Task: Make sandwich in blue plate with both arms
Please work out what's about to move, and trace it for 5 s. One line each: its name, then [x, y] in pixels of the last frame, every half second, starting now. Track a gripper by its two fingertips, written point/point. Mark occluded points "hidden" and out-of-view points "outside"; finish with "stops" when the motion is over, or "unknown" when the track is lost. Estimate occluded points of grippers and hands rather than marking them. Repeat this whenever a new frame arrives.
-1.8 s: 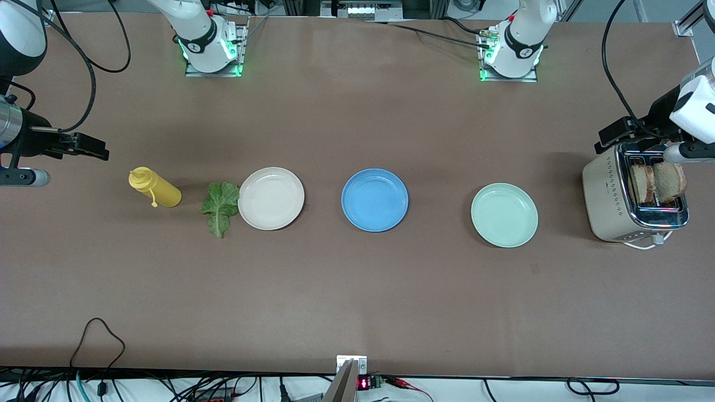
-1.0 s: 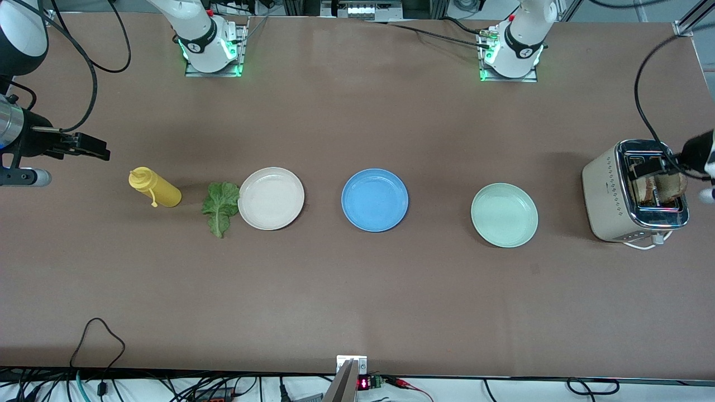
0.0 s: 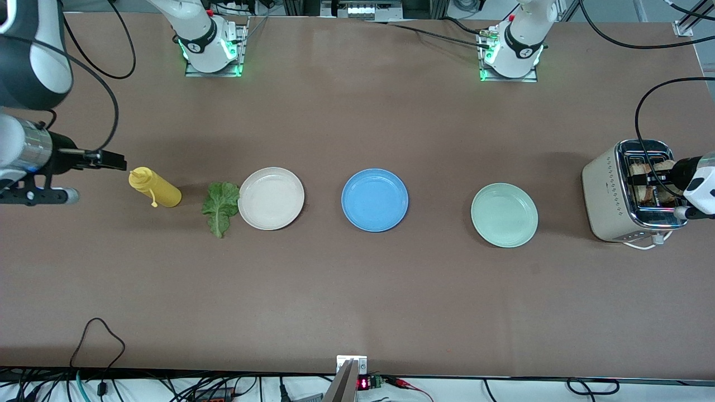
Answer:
bread slice: [642, 184] [648, 180] [643, 158] [557, 172] [467, 188] [377, 204] [366, 204] [372, 203] [377, 208] stops
green lettuce leaf: [221, 207] [221, 207] [221, 207] [221, 205] [220, 203] [220, 201] [218, 201] [226, 192] [272, 185] [333, 191] [355, 199]
robot's left gripper: [629, 181]/[646, 179] [649, 173]/[652, 173] [650, 148]/[654, 148] [527, 164]/[530, 165] [411, 184]/[414, 184] [371, 196]/[374, 197] [369, 195]/[371, 195] [377, 196]/[379, 196] [385, 207]/[397, 207] [400, 208]/[422, 210] [493, 215]/[520, 219]
robot's right gripper: [83, 166]/[123, 166] [135, 188]/[172, 186] [172, 203]/[205, 203] [186, 209]/[217, 210] [197, 210]/[225, 211] [207, 211]/[220, 212] [210, 212]/[215, 212] [202, 202]/[205, 202] [263, 190]/[265, 192] [318, 195]/[320, 197] [361, 203]/[362, 205]

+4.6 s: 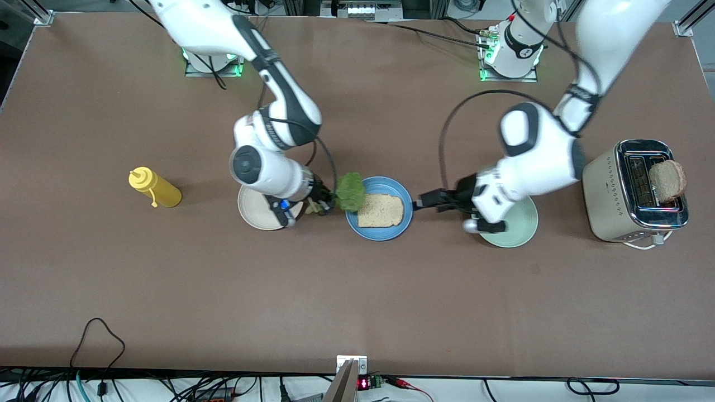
green lettuce leaf: [345, 193] [358, 200] [370, 208] [377, 211] stops
robot's left gripper: [413, 207]/[435, 209] [502, 217]/[531, 223] [559, 218]/[600, 223] [606, 190]/[651, 189] [601, 164]/[646, 162] [600, 155]/[645, 153] [599, 153]/[644, 151] [600, 152]/[645, 150] [599, 152]/[643, 150] stops
robot's right gripper: [330, 196]/[331, 198] [365, 205]/[366, 207] [358, 200]/[367, 220] [278, 190]/[303, 210] [200, 178]/[234, 188] [113, 163]/[149, 167] [77, 164]/[117, 168] [64, 169]/[105, 173] [67, 174]/[108, 178] [73, 168]/[114, 167] [66, 151]/[96, 148]

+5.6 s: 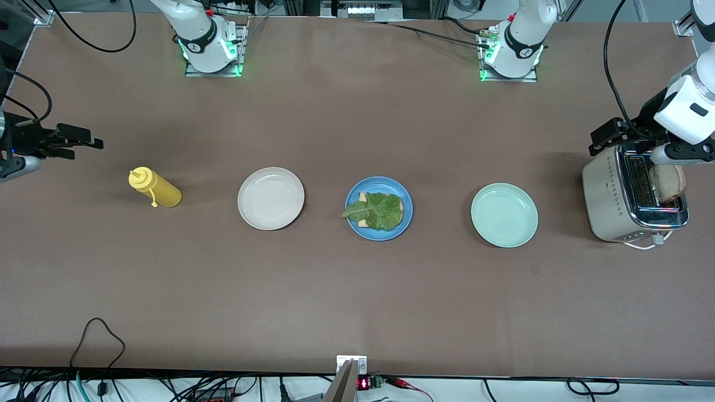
yellow mustard bottle: [156, 188] [156, 188] [156, 188] [156, 188] [156, 188] [156, 188] [156, 188] [157, 189] [161, 196] [170, 197] [211, 190]
robot's right gripper: [75, 156]/[101, 146] [79, 168]/[104, 150] [78, 170]/[98, 146] [102, 178]/[116, 150] [121, 185]/[133, 158] [141, 195]/[152, 168] [150, 199]/[161, 172] [156, 207]/[167, 181] [167, 211]/[175, 192] [172, 218]/[179, 198] [207, 208]/[215, 187]

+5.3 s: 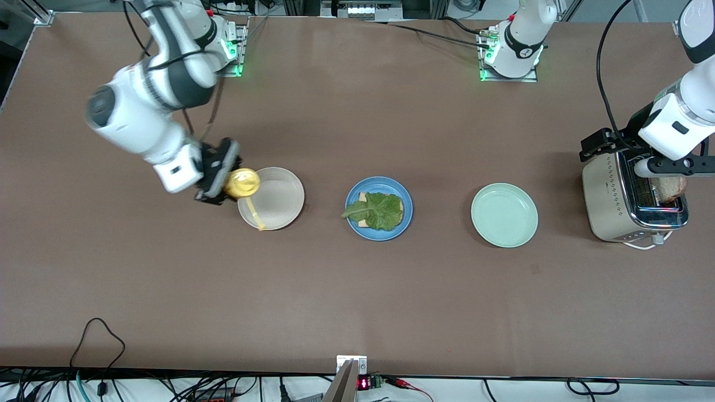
yellow mustard bottle: [241, 183] [290, 172] [318, 170] [327, 178] [300, 185] [242, 186] [174, 180] [149, 177] stops
robot's left gripper: [582, 157]/[623, 157] [583, 160]/[624, 160] [580, 164]/[621, 163] [589, 167]/[632, 166] [590, 161]/[634, 161] [590, 163]/[634, 163] [640, 184]/[680, 181] [669, 186]/[704, 190] [656, 188]/[681, 192] [663, 178]/[668, 179] [687, 177]/[691, 178]
robot's right gripper: [233, 200]/[243, 180] [282, 181]/[291, 163] [304, 181]/[312, 165] [316, 189]/[322, 173] [303, 196]/[311, 181] [221, 201]/[233, 181] [171, 196]/[179, 176] [149, 189]/[154, 170] [160, 188]/[165, 170] [156, 191]/[161, 173] [129, 199]/[140, 172]

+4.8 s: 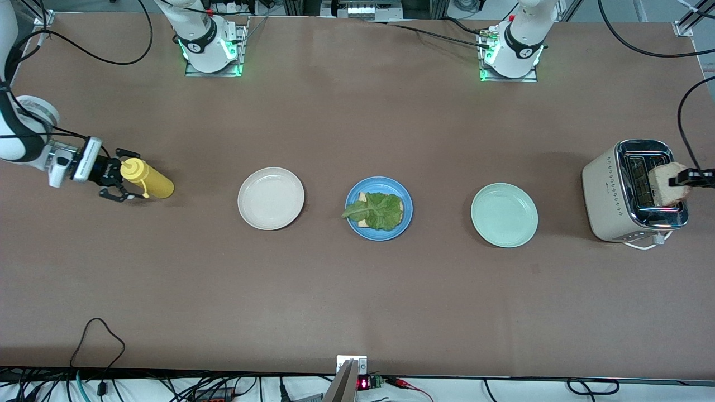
bread slice: [668, 184] [632, 173] [511, 186] [417, 199] [387, 204] [381, 206] [380, 209] [381, 213] [385, 217] stops
robot's left gripper: [670, 182]/[674, 183] [672, 160]/[676, 161] [517, 181]/[520, 184] [422, 198]/[425, 199] [393, 199]/[395, 200] [390, 202]/[391, 203] [386, 206]/[393, 211] [389, 210]/[404, 220] [391, 197]/[406, 209] [423, 201]/[442, 215] [458, 204]/[479, 221]
robot's right gripper: [144, 196]/[153, 171] [102, 202]/[117, 175] [66, 203]/[83, 174] [23, 199]/[43, 166] [46, 188]/[74, 154] [82, 164]/[120, 142] [97, 155]/[139, 147] [94, 154]/[135, 149] [90, 147]/[131, 144] [87, 145]/[129, 142] [79, 148]/[121, 145]

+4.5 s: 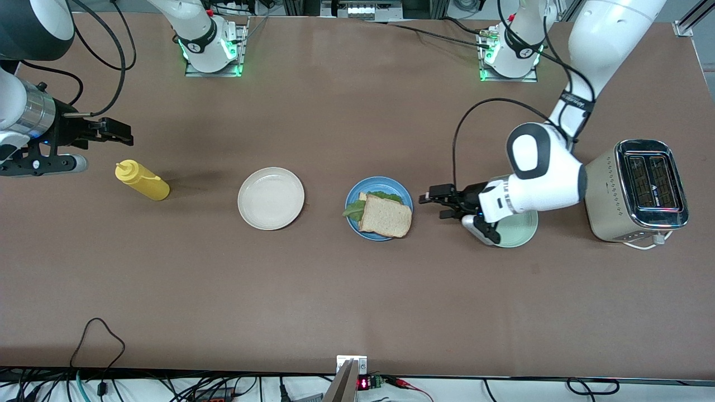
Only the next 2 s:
robot's left gripper: [420, 200]/[438, 215] [455, 203]/[476, 220] [499, 208]/[531, 219] [595, 193]/[637, 196] [606, 154]/[649, 155]
robot's right gripper: [88, 145]/[129, 142] [80, 148]/[122, 145] [75, 147]/[118, 145] [74, 147]/[117, 144] [68, 146]/[111, 144]

